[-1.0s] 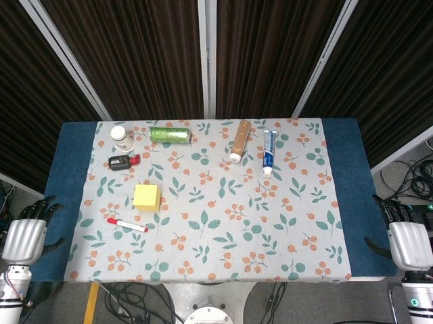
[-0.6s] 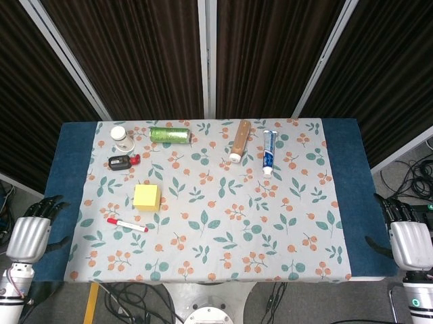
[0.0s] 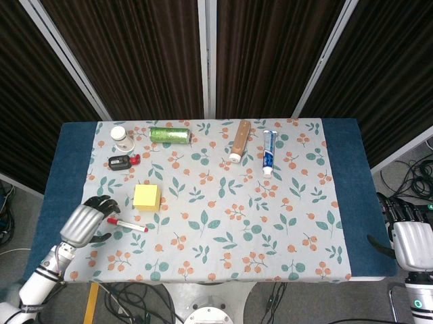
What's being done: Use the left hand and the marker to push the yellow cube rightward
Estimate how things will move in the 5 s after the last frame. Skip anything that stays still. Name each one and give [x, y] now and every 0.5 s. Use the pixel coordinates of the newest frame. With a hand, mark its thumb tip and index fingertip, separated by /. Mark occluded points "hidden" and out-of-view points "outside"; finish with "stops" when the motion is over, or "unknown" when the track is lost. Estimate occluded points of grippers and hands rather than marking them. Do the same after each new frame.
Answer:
white marker with red cap: [127, 225] [127, 225] [127, 225] [127, 225] [127, 225] [127, 226] [118, 220] [109, 212] [109, 203] [127, 198] [147, 194]
yellow cube: [147, 198] [147, 198] [147, 198] [147, 198] [147, 198] [147, 198] [147, 198] [147, 198] [147, 198] [159, 196] [177, 191]
left robot hand: [111, 235]/[120, 211] [122, 237]/[131, 218] [127, 229]/[133, 215] [128, 228]/[133, 212] [129, 228]/[135, 215] [129, 229]/[134, 216] [118, 223]/[122, 212] [109, 215]/[113, 206] [109, 207]/[113, 198] [129, 202]/[133, 194] [148, 197]/[152, 189]

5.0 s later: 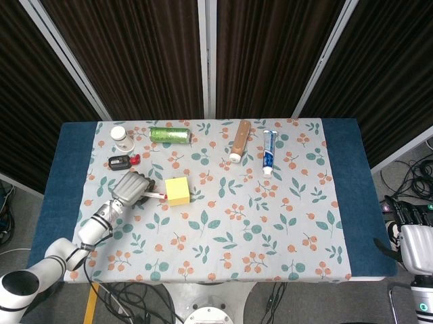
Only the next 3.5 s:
white marker with red cap: [147, 194] [143, 193] [153, 190] [173, 187] [190, 185] [186, 182] [161, 189] [150, 200]
yellow cube: [177, 191] [179, 190] [186, 189] [204, 187] [222, 186] [228, 185] stops
left robot hand: [148, 197]/[152, 189] [144, 197]/[147, 189] [154, 194]/[158, 185] [174, 190]/[178, 182] [191, 188]/[196, 180] [187, 186]/[192, 177] [161, 193]/[166, 183] [150, 204]/[156, 193]
right robot hand: [373, 238]/[385, 196] [374, 238]/[385, 195] [376, 238]/[388, 195] [374, 239]/[384, 196] [371, 240]/[379, 197] [370, 240]/[378, 196] [368, 240]/[375, 196] [367, 240]/[374, 196]

